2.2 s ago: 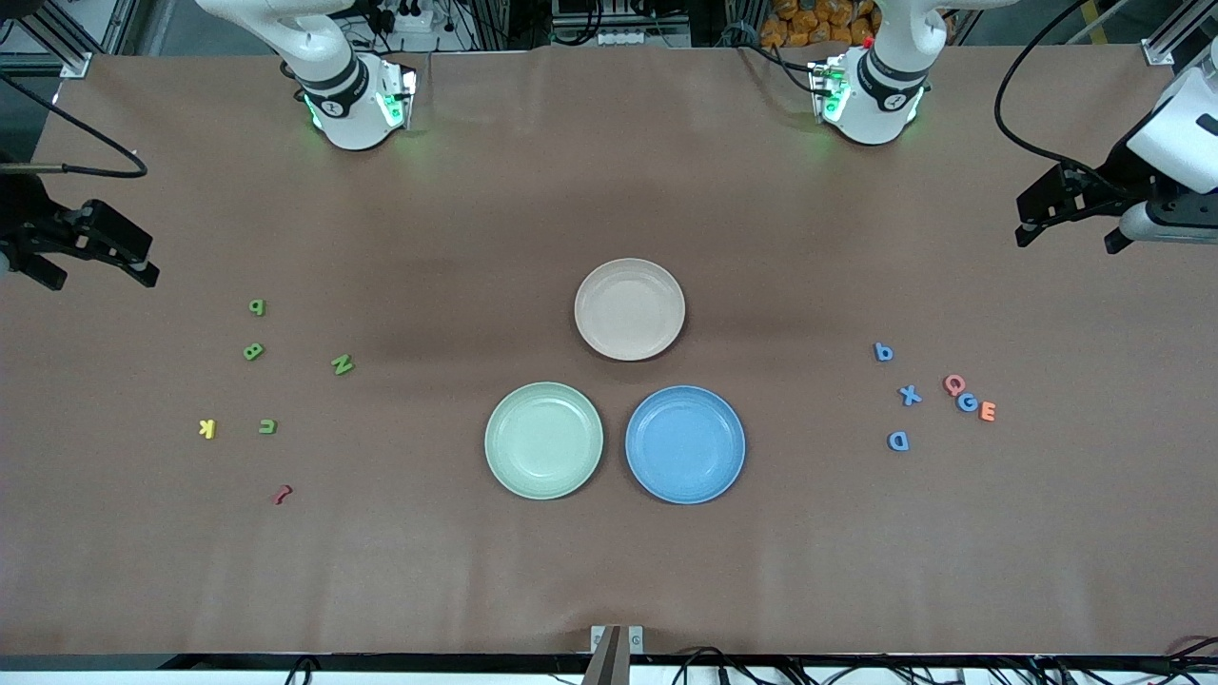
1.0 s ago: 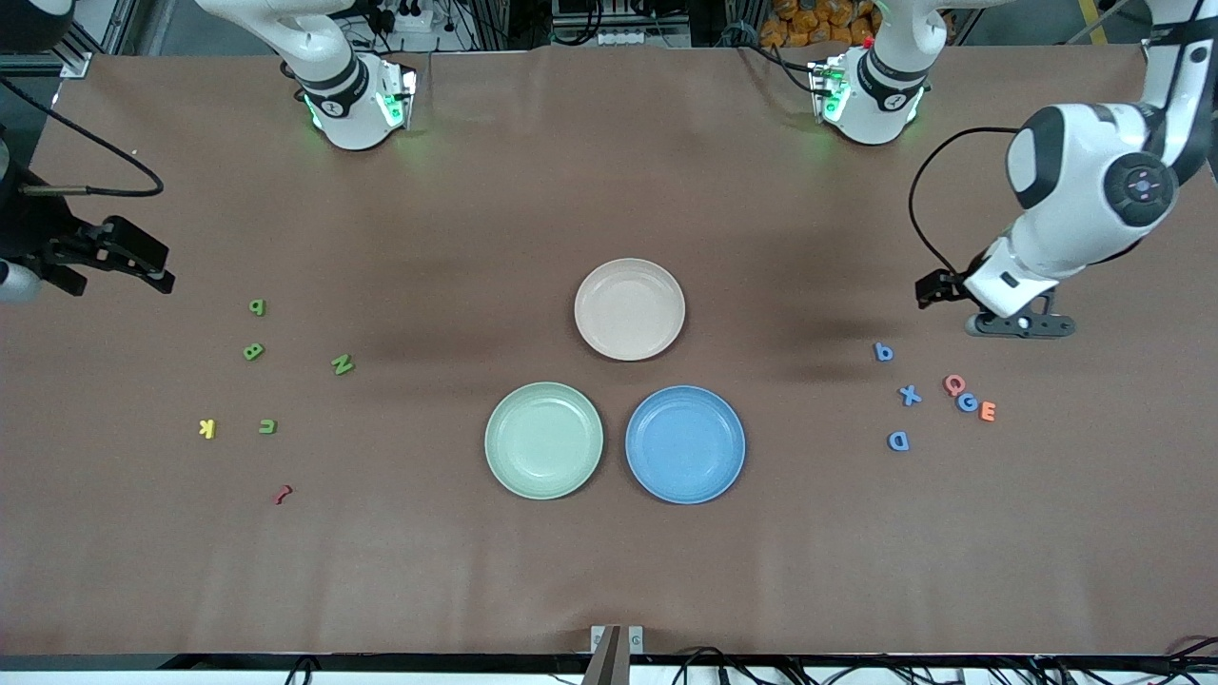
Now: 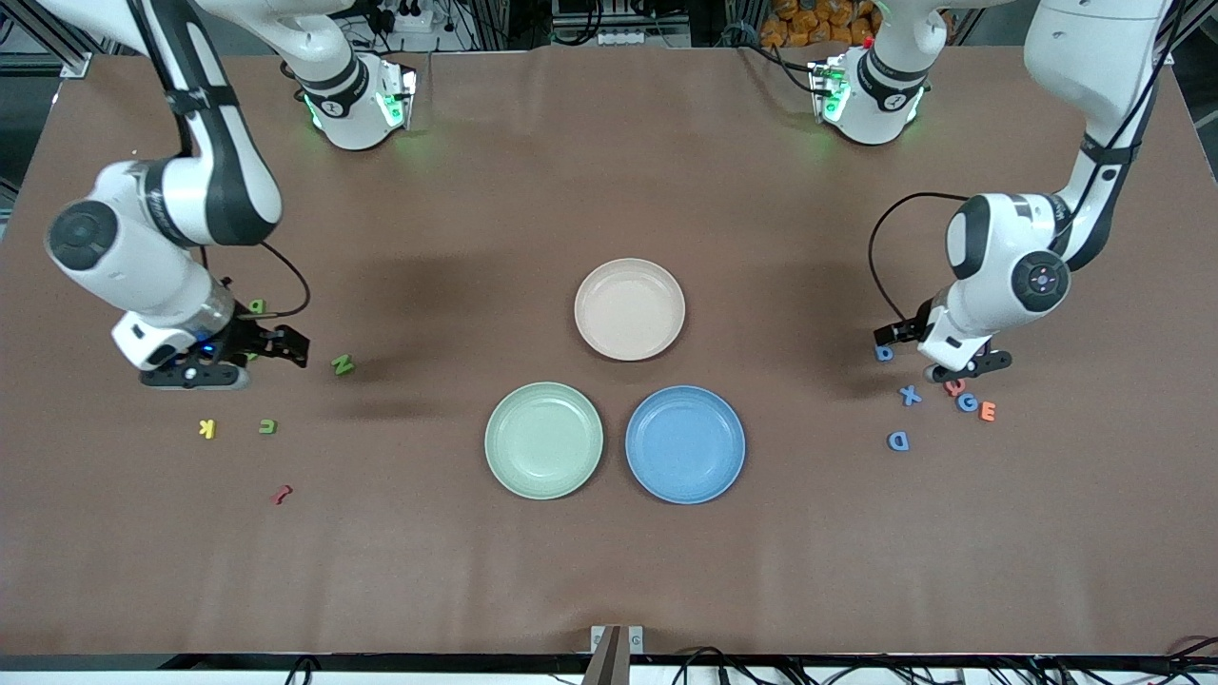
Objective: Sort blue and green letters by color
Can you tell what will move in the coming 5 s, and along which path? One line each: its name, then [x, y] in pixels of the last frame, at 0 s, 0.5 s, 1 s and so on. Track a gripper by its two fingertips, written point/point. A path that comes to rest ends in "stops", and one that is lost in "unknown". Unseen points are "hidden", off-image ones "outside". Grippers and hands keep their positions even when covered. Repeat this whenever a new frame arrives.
green letter N: [343, 363] [343, 363] [343, 363] hidden hidden hidden hidden hidden [527, 436] stops
blue letter b: [883, 352] hidden hidden [883, 352] [852, 371] [813, 394] [728, 420] [689, 435] [679, 444] stops
robot's left gripper: [882, 341]/[928, 329] [863, 356]/[908, 344] [856, 355]/[900, 343] [870, 355]/[890, 349] [873, 359]/[887, 355] [801, 395]/[814, 389] [710, 424]/[723, 418] [670, 435]/[688, 429] [675, 444]/[718, 429] [805, 440]/[855, 429] [897, 413]/[947, 402]
robot's right gripper: [246, 363]/[302, 362] [290, 368]/[341, 358] [305, 370]/[352, 353] [318, 372]/[357, 355] [325, 373]/[356, 359] [332, 373]/[348, 365] [363, 393]/[382, 389] [460, 408]/[479, 408] [510, 431]/[529, 433] [464, 444]/[513, 454] [289, 437]/[342, 441]

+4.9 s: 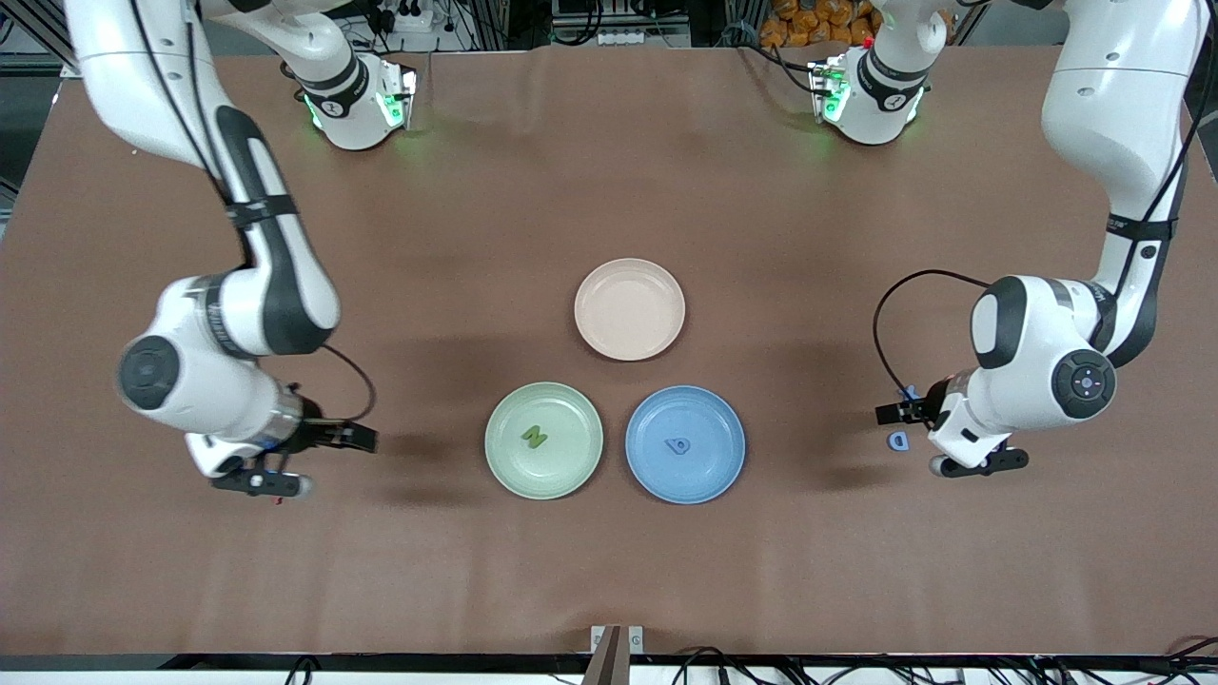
blue letter G: hidden [967, 401] [967, 401] [967, 401] [967, 401] [967, 401] [967, 401] [966, 405] [966, 421] [942, 440] hidden
robot's left gripper: [882, 417]/[932, 410] [973, 408]/[1014, 382] [971, 430]/[1002, 394] [960, 430]/[990, 396] [955, 425]/[985, 390] [952, 421]/[982, 387] [951, 418]/[975, 391] [961, 410]/[972, 396] [971, 433]/[982, 418] [911, 452]/[922, 437] [754, 448]/[765, 432]
robot's right gripper: [318, 441]/[370, 446] [220, 429]/[271, 430] [227, 427]/[268, 428] [241, 430]/[278, 431] [252, 431]/[277, 431] [270, 436]/[284, 437] [385, 446]/[399, 452] [519, 426]/[532, 433] [516, 420]/[551, 439] [335, 403]/[390, 411] [251, 364]/[302, 358]

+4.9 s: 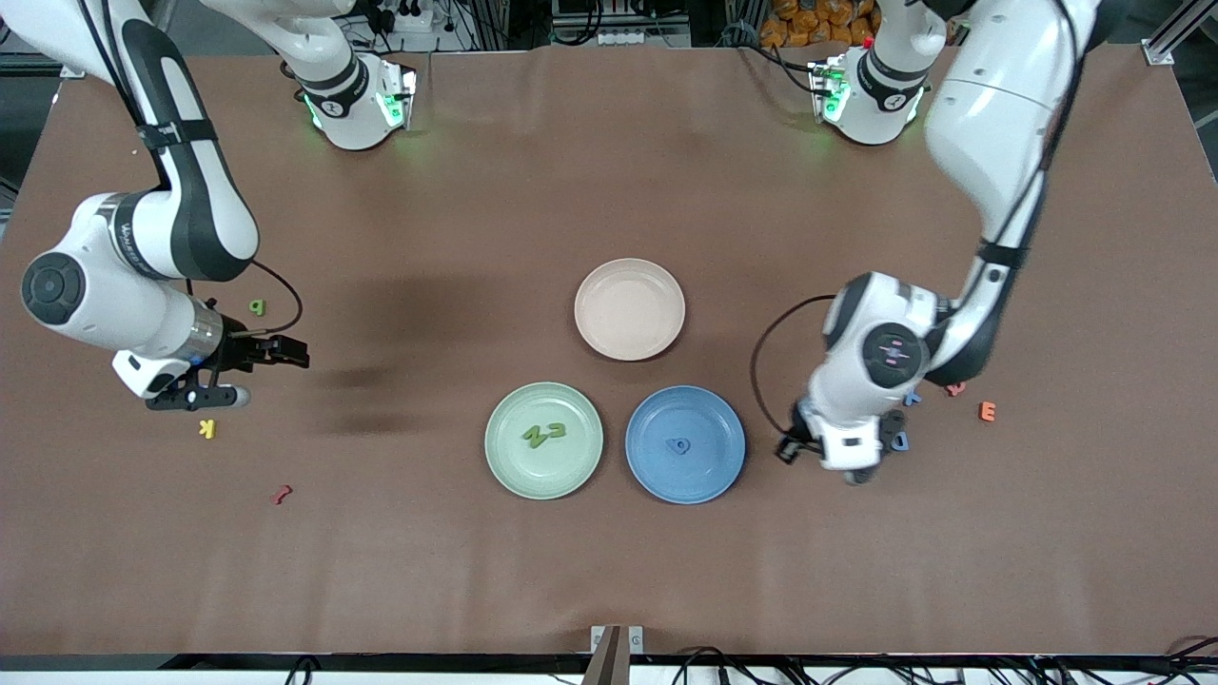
green letter B: hidden [253, 352] [253, 352] [253, 352] [252, 353] [285, 367] [371, 399] [495, 407] hidden [531, 409] [531, 409]
blue letter D: [898, 441] [898, 441] [898, 441] [898, 441] hidden hidden hidden hidden [896, 443] [867, 444] [757, 429]
robot's left gripper: [781, 449]/[793, 433] [683, 443]/[695, 430] [682, 458]/[714, 430] [777, 462]/[819, 436] [848, 444]/[901, 439] [873, 441]/[927, 444] [878, 441]/[930, 442] [873, 436]/[920, 436] [895, 439]/[912, 438] [875, 448]/[892, 446] [759, 434]/[775, 428]
robot's right gripper: [253, 366]/[305, 362] [225, 355]/[274, 344] [218, 354]/[265, 343] [223, 351]/[262, 342] [234, 351]/[262, 345] [263, 360]/[281, 357] [355, 396]/[373, 399] [512, 400]/[528, 407] [509, 407]/[544, 424] [370, 385]/[419, 400] [258, 316]/[310, 316]

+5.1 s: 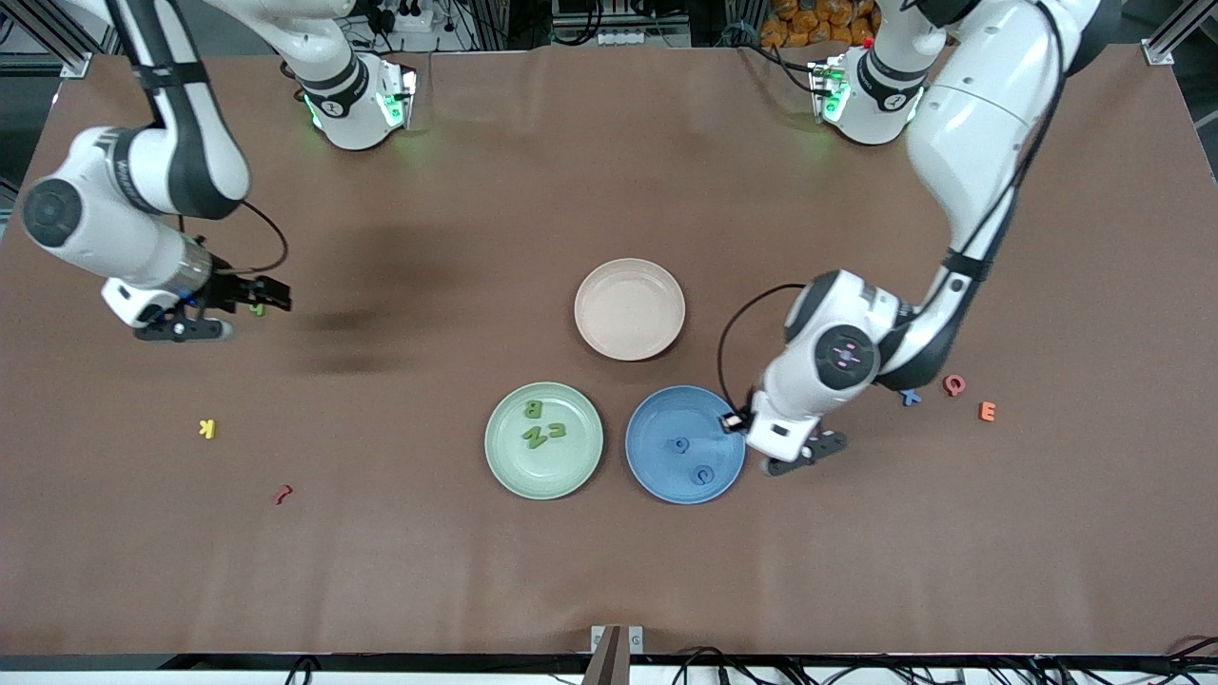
green letter q: [257, 306] [257, 306] [257, 306] [257, 306] [257, 306] [257, 307] [289, 323] [386, 358] [510, 386] [535, 421] [548, 436]
blue letter D: [735, 426] [702, 417] stops
blue letter X: [910, 396] [910, 396] [910, 396] [910, 396] [910, 396] [910, 396] hidden hidden hidden [908, 401] [897, 417]
robot's left gripper: [734, 426]/[750, 420] [706, 421]/[722, 414] [699, 428]/[740, 410] [813, 453]/[847, 415] [878, 433]/[911, 396] [913, 401]/[955, 374] [892, 401]/[933, 376] [886, 407]/[926, 383] [884, 406]/[922, 383] [898, 402]/[910, 395] [896, 416]/[908, 409]
robot's right gripper: [236, 307]/[287, 305] [204, 302]/[250, 297] [218, 309]/[259, 305] [225, 308]/[262, 304] [235, 304]/[267, 300] [246, 305]/[264, 303] [258, 313]/[271, 312] [379, 355]/[392, 358] [505, 379]/[518, 385] [526, 413]/[538, 419] [503, 416]/[543, 439]

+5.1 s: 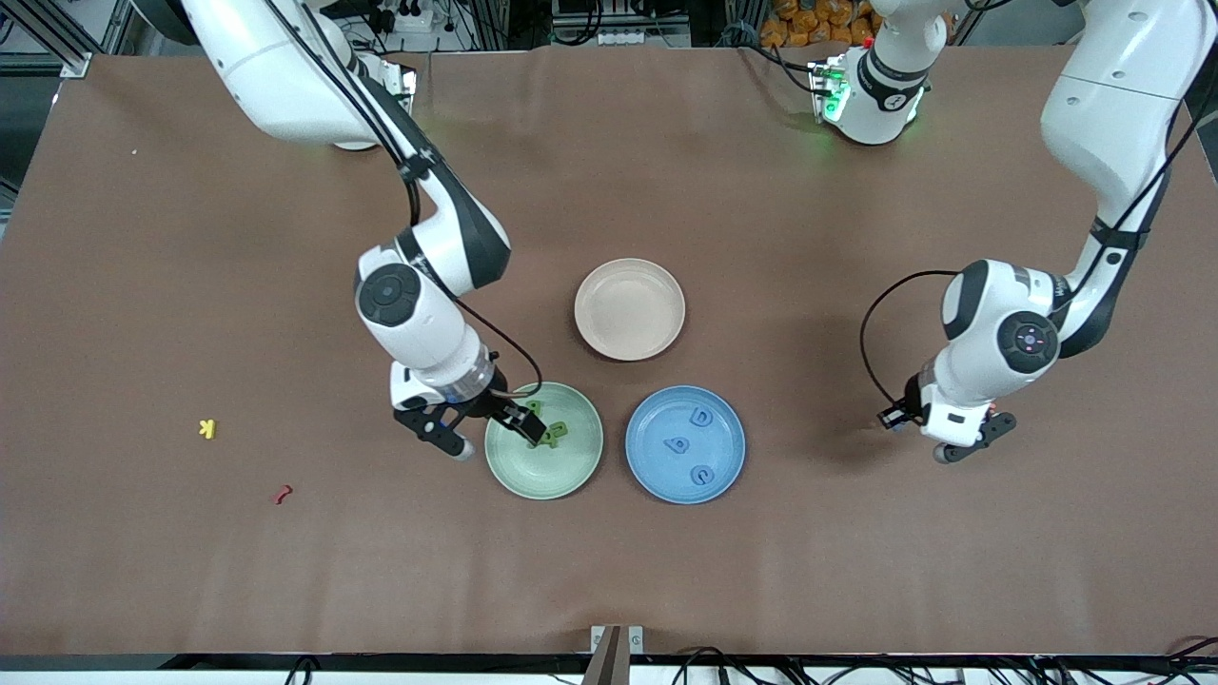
blue letter X: [894, 421] [771, 426] [719, 437] [698, 443] stops
robot's left gripper: [885, 421]/[897, 414] [768, 428]/[781, 420] [703, 440]/[717, 432] [709, 455]/[753, 435] [801, 453]/[852, 437] [865, 391]/[922, 383] [917, 324]/[979, 316] [949, 274]/[1024, 276] [963, 258]/[1041, 263] [971, 259]/[1050, 263] [974, 255]/[1052, 258]
robot's right gripper: [492, 415]/[535, 439] [373, 341]/[429, 363] [212, 238]/[285, 245] [129, 224]/[207, 227] [99, 225]/[179, 221] [119, 241]/[199, 235] [130, 251]/[209, 244] stops

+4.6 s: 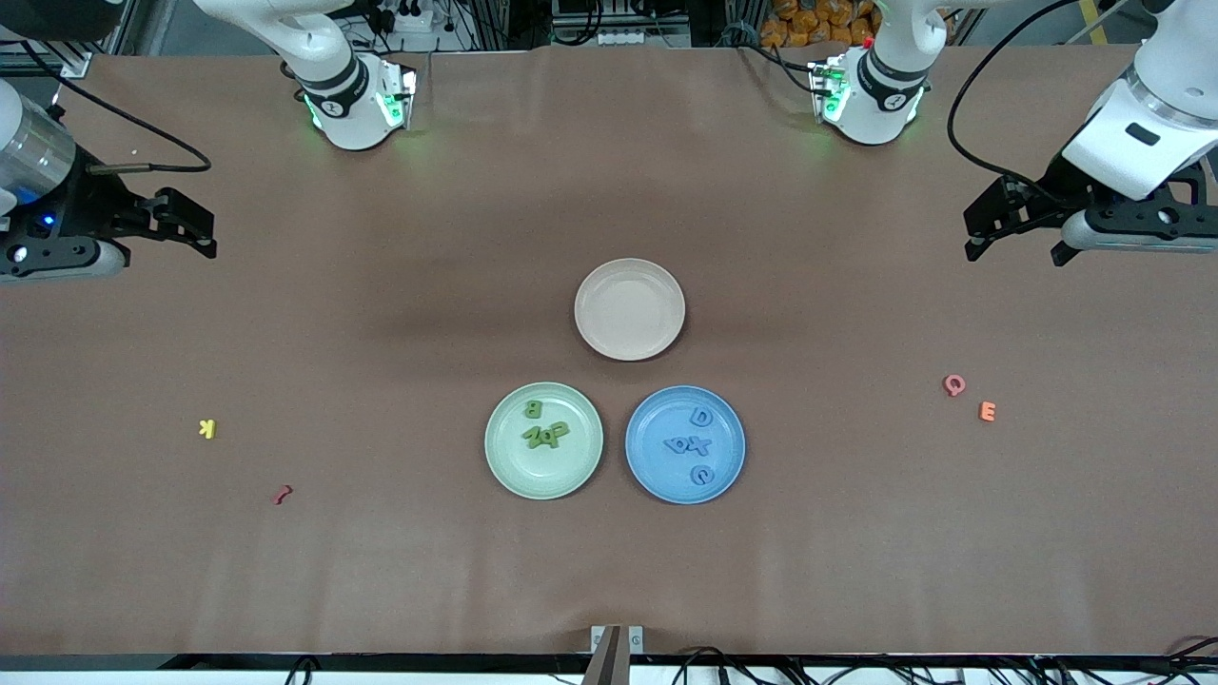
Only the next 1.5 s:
robot's left gripper: [970, 258]/[1049, 262] [976, 255]/[1055, 258] [993, 244]/[1073, 246] [1026, 226]/[1107, 226]

